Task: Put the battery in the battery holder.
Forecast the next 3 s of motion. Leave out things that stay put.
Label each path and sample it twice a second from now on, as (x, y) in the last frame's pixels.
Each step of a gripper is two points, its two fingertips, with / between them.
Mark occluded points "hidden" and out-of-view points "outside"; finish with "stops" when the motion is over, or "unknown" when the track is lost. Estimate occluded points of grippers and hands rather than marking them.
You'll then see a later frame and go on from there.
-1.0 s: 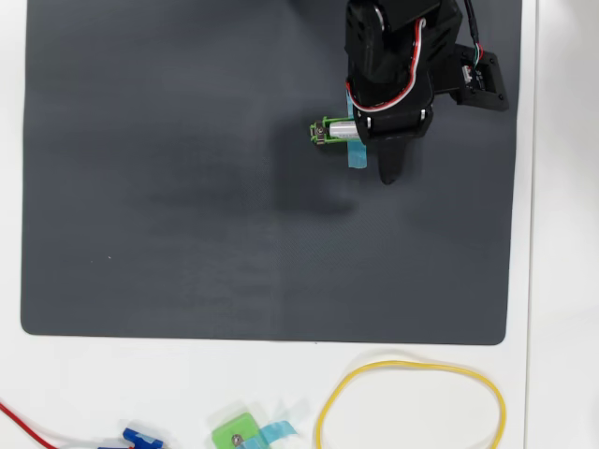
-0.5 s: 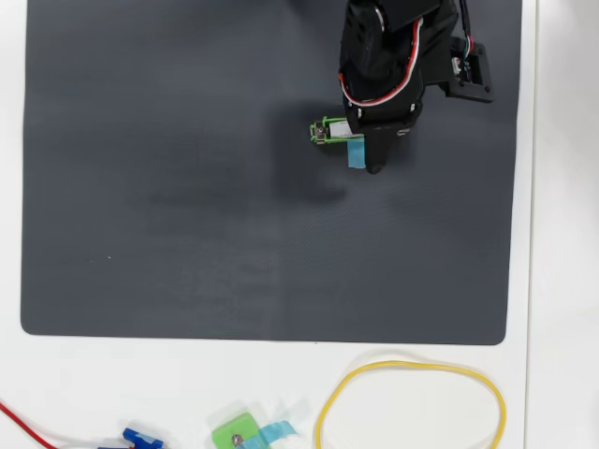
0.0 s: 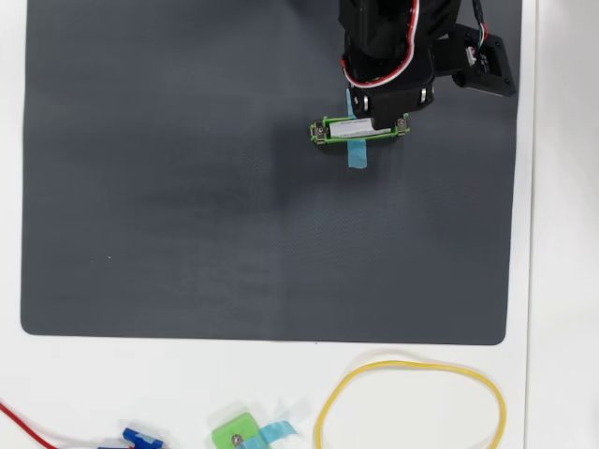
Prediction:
gripper: (370, 119)/(370, 117) (357, 106)/(357, 106) (367, 122)/(367, 122) (374, 118)/(374, 118) (367, 110)/(367, 110) (372, 119)/(372, 119) (345, 148)/(345, 148)

